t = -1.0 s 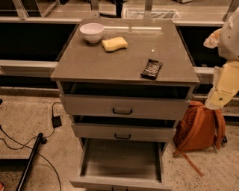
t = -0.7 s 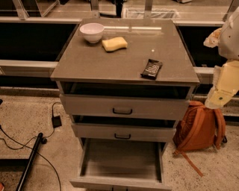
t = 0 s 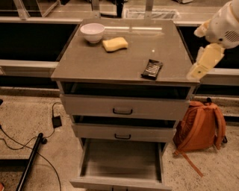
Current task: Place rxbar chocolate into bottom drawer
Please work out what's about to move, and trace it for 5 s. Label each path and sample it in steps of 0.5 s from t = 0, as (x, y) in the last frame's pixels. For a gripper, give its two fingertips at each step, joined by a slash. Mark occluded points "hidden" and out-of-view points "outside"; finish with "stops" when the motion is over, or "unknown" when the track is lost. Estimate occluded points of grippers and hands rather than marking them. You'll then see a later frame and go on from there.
black rxbar chocolate bar: (152, 69) (152, 69) (152, 69) (152, 69) (152, 69) (149, 70) (150, 71) (153, 77) (156, 92) (153, 102) (146, 130)
robot gripper with yellow fingers: (190, 78)/(196, 33) (175, 74)/(185, 38) (157, 76)/(166, 45) (150, 77)/(157, 51) (147, 78)/(151, 60) (144, 77)/(146, 62) (147, 79)/(147, 63) (150, 87)/(150, 69) (153, 104)/(152, 83) (150, 113)/(149, 93) (143, 140)/(142, 122)

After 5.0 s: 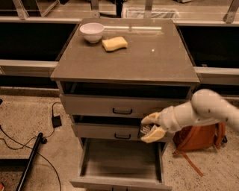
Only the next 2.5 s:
black rxbar chocolate bar: (146, 130) (146, 138) (143, 145) (140, 155) (138, 164) (136, 162)
robot gripper with yellow fingers: (143, 140)/(142, 122) (143, 146)/(142, 129) (140, 154)/(139, 137) (136, 163)/(137, 147) (135, 172)/(136, 157) (131, 169)/(134, 155)

